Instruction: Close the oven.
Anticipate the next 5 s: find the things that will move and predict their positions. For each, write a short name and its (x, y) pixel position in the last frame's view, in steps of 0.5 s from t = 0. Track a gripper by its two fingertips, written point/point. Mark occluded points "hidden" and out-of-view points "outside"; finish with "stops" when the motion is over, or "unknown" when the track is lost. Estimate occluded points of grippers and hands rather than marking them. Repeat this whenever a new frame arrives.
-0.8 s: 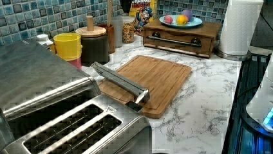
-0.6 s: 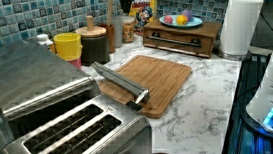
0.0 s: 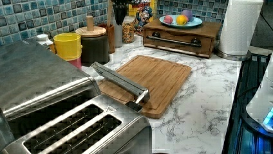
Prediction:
glass oven door with metal handle: (111, 91) (111, 91) (111, 91) (111, 91) (111, 91) (111, 91) (111, 91) (111, 91) (111, 91) (111, 90) (108, 86)
black robot gripper: (121, 25)/(118, 24) (135, 45)/(132, 44) (139, 58)/(136, 57) (138, 72)/(135, 70) (134, 77)/(131, 76) (130, 80)/(127, 79) (129, 81)/(126, 79) (128, 81)/(125, 80) (126, 80)/(123, 78) (123, 79)/(120, 77) (117, 72)/(114, 70)

